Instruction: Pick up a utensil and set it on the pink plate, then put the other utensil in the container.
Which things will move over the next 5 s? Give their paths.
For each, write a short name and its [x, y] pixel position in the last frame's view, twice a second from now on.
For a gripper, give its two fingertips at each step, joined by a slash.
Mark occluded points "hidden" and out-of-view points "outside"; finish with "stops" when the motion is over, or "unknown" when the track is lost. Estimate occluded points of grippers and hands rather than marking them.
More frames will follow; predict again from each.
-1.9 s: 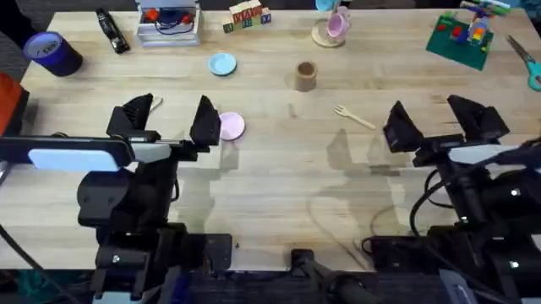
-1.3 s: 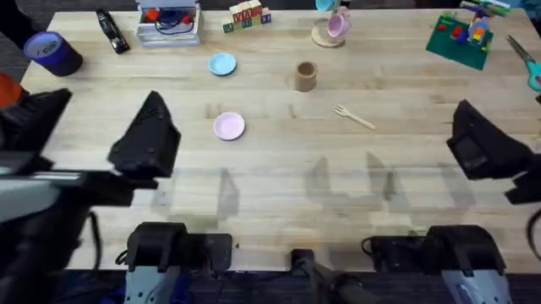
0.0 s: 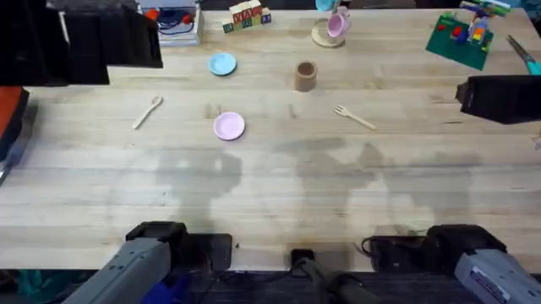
robot's left gripper: [58, 53]/[141, 53] [29, 67]/[120, 69] [80, 61]/[151, 86] [85, 64]/[140, 78] [87, 72]/[133, 80] [96, 94]/[136, 109] [107, 92]/[143, 107] [122, 99]/[154, 112] [134, 101]/[164, 113] [134, 99]/[163, 110] [138, 103]/[166, 114]

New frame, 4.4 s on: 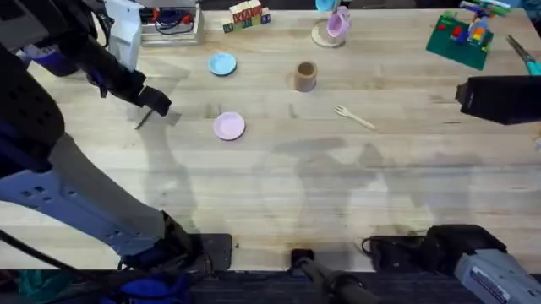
wooden spoon: [149, 112] [149, 112] [150, 113] [153, 112] [162, 89] [183, 73] [203, 69] [213, 71] [217, 80] [217, 103] [221, 122]
robot's left gripper: [134, 99]/[163, 110] [138, 103]/[166, 114] [148, 109]/[153, 111] [153, 109]/[153, 109] [155, 88]/[155, 88] [187, 69]/[187, 69] [202, 54]/[202, 54] [216, 71]/[216, 71] [218, 66]/[219, 66] [213, 106]/[213, 106] [224, 115]/[224, 115]

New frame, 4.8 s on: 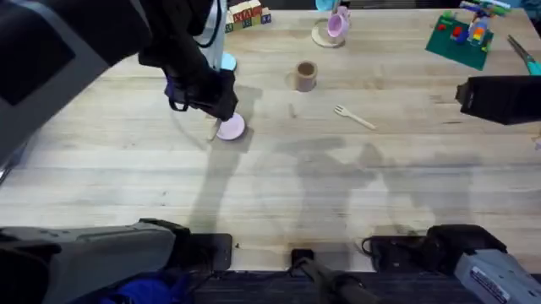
robot's left gripper: [221, 115]/[221, 115] [226, 120]/[226, 120] [229, 118]/[229, 118] [227, 120]/[227, 120] [229, 121]/[229, 121] [222, 122]/[233, 124] [213, 112]/[241, 116] [230, 100]/[266, 117] [261, 79]/[294, 106] [274, 87]/[304, 116] [274, 88]/[305, 118]

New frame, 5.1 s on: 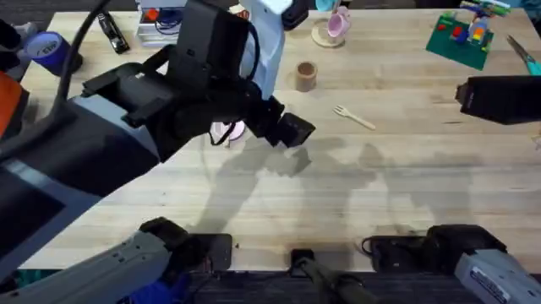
robot's right gripper: [464, 86]/[534, 80] [464, 88]/[534, 81] [443, 112]/[504, 88] [400, 118]/[436, 95] [381, 120]/[410, 100] [363, 121]/[384, 97] [352, 117]/[373, 91] [347, 114]/[367, 90] [345, 120]/[364, 97] [342, 125]/[360, 102] [343, 125]/[360, 102]

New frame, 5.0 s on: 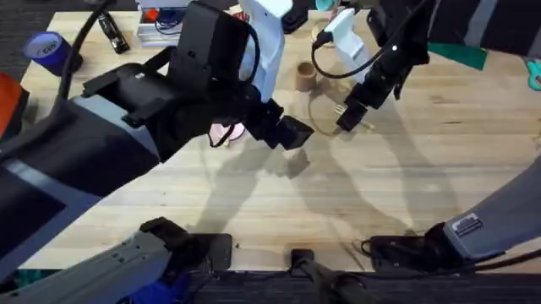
wooden fork: [354, 117] [354, 117] [354, 117] [354, 117] [354, 117] [352, 118] [354, 122] [375, 106] [407, 76] [390, 61] [373, 45]
robot's right gripper: [343, 125]/[360, 102] [342, 124]/[361, 102] [341, 124]/[361, 103] [341, 124]/[362, 103] [339, 125]/[361, 103] [347, 119]/[352, 113] [350, 117]/[350, 117] [374, 100]/[374, 100] [403, 72]/[403, 72] [408, 29]/[408, 29] [392, 13]/[392, 13]

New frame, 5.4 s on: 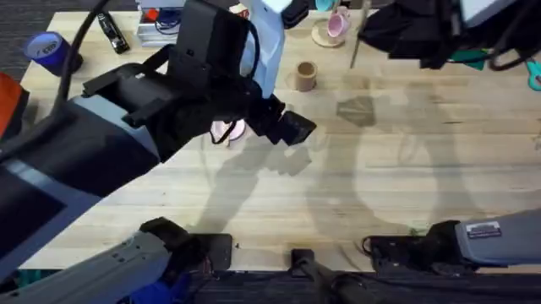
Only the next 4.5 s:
wooden fork: [360, 33] [341, 36] [322, 40] [306, 46] [302, 58] [298, 68] stops
robot's left gripper: [275, 88]/[305, 117] [275, 87]/[306, 116] [275, 87]/[305, 116] [275, 87]/[305, 116] [275, 87]/[305, 116] [275, 87]/[305, 116] [275, 87]/[305, 116] [276, 84]/[307, 114] [237, 89]/[275, 113] [204, 89]/[251, 118]
robot's right gripper: [362, 30]/[362, 30] [322, 44]/[322, 44] [311, 36]/[311, 36] [308, 45]/[308, 45] [305, 59]/[305, 59] [304, 70]/[304, 51] [304, 54]/[305, 42] [306, 22]/[315, 18] [351, 61]/[378, 45] [399, 132]/[434, 107]

